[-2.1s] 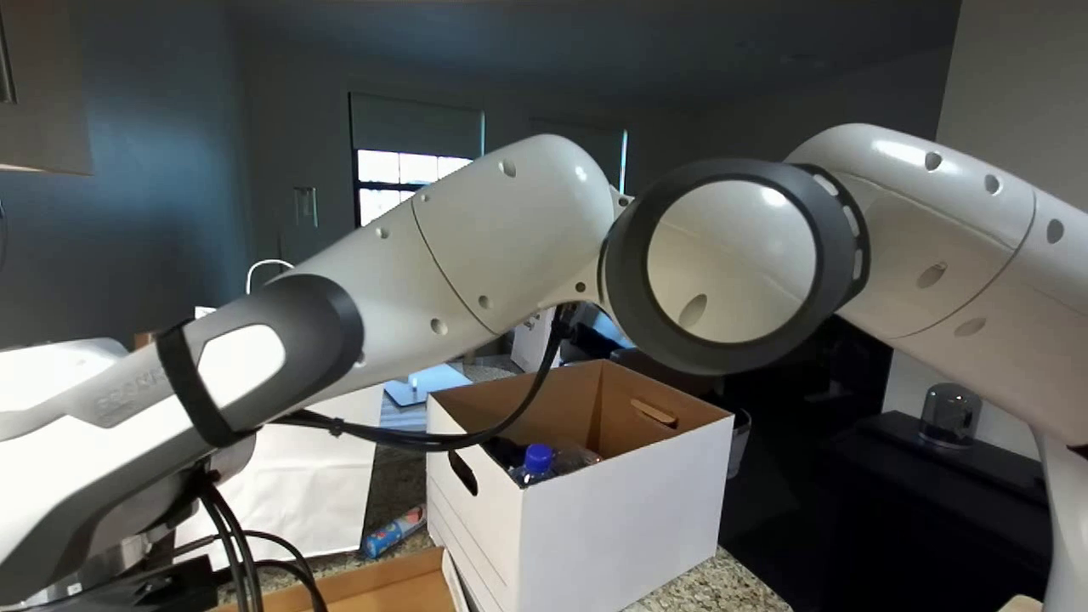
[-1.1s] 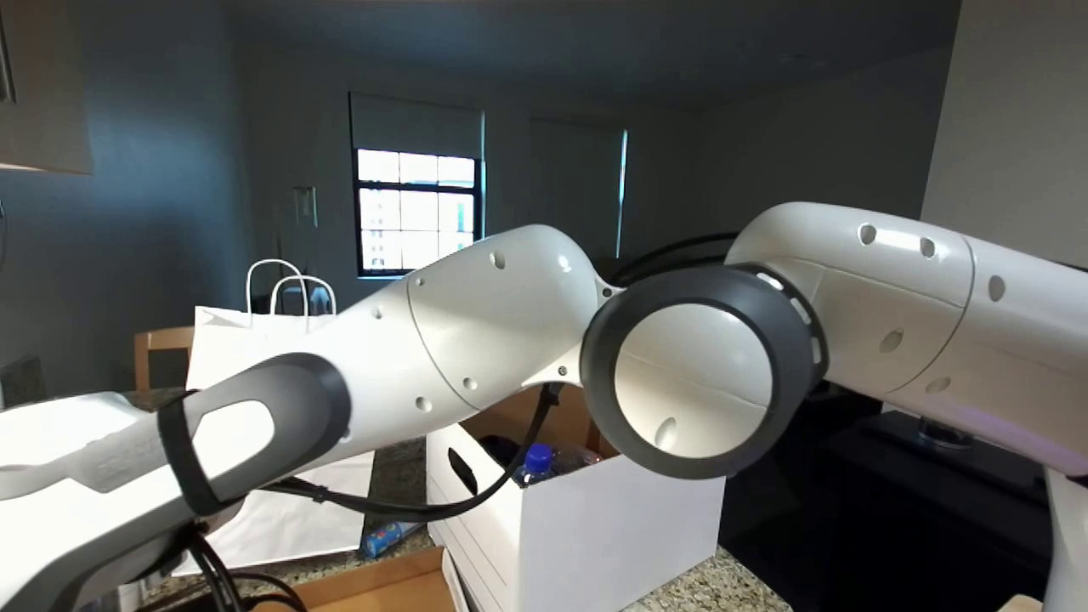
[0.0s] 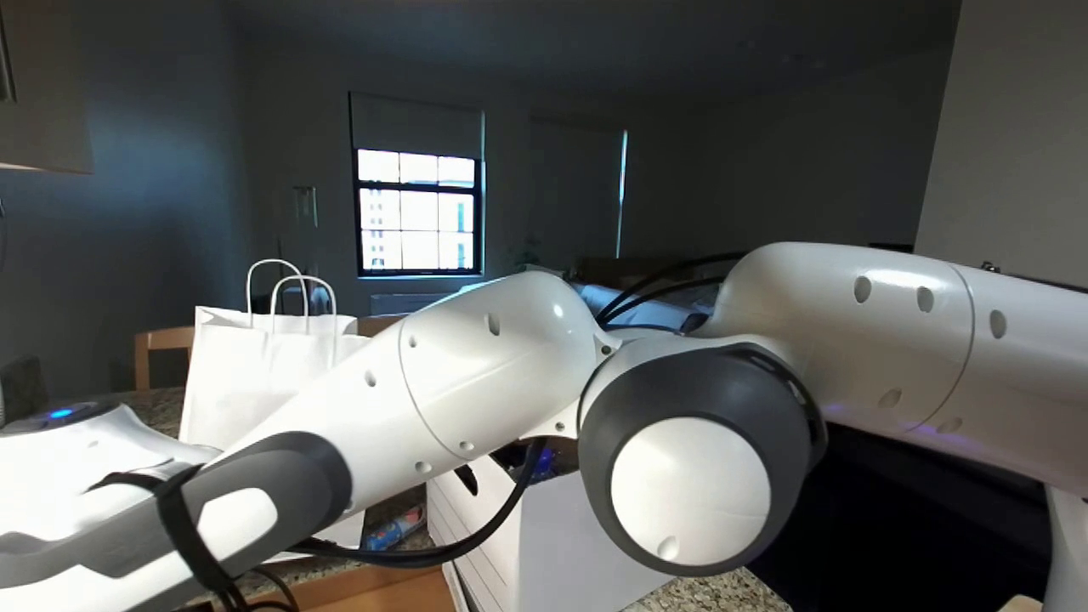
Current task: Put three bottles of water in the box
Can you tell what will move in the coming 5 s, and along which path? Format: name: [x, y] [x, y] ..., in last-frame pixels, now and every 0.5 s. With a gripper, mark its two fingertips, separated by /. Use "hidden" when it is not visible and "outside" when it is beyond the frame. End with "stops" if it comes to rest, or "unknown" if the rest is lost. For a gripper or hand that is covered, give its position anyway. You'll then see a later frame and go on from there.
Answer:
clear water bottle with blue cap and red label: hidden hidden hidden hidden hidden hidden hidden hidden hidden [212, 535] [270, 457]
gripper: outside outside outside outside outside outside outside outside outside [195, 593]/[155, 609] [252, 514]/[220, 522]

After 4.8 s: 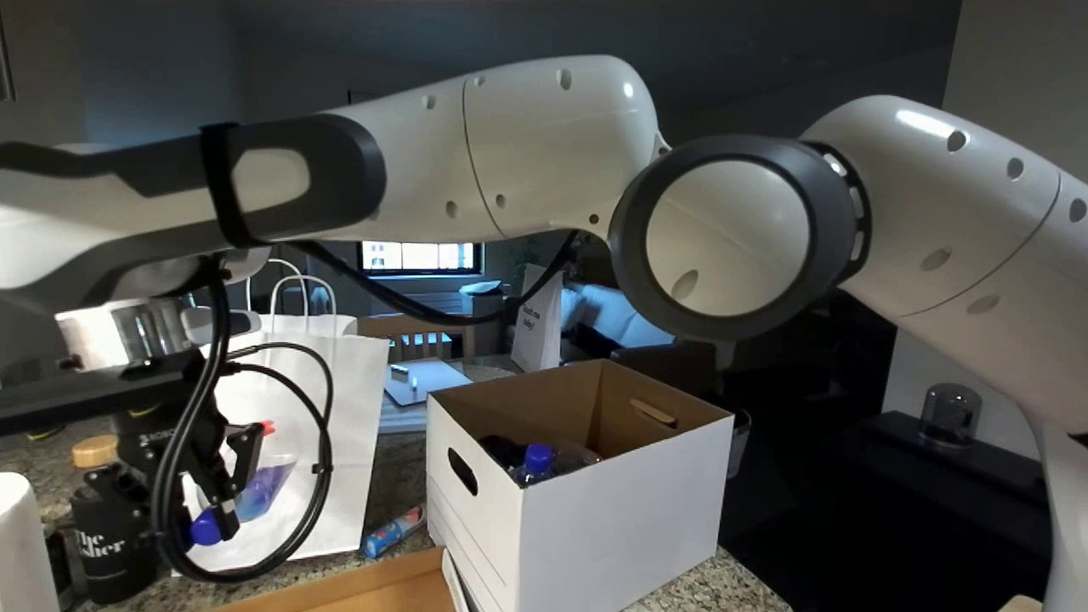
clear water bottle with blue cap and red label: [248, 481] [302, 420] [352, 348] [393, 311] [479, 301] [576, 359] [586, 457] stops
gripper: [230, 536]/[195, 546] [278, 471]/[248, 477] [314, 390]/[288, 388] [350, 332]/[331, 322] [430, 308]/[418, 295] [516, 356]/[505, 340] [589, 409]/[554, 367] [595, 410]/[534, 362] [634, 367]/[556, 334] [649, 265]/[564, 257] [591, 267]/[508, 265]

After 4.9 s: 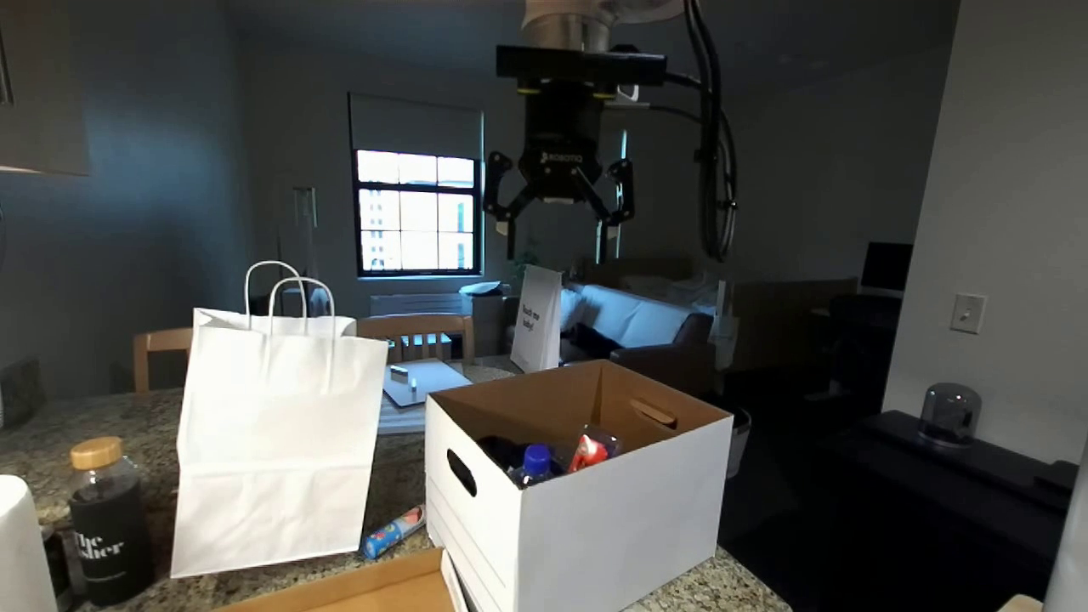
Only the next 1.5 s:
gripper: [599, 263]/[517, 260] [555, 308]/[468, 316] [530, 369]/[445, 395] [457, 388]/[367, 401]

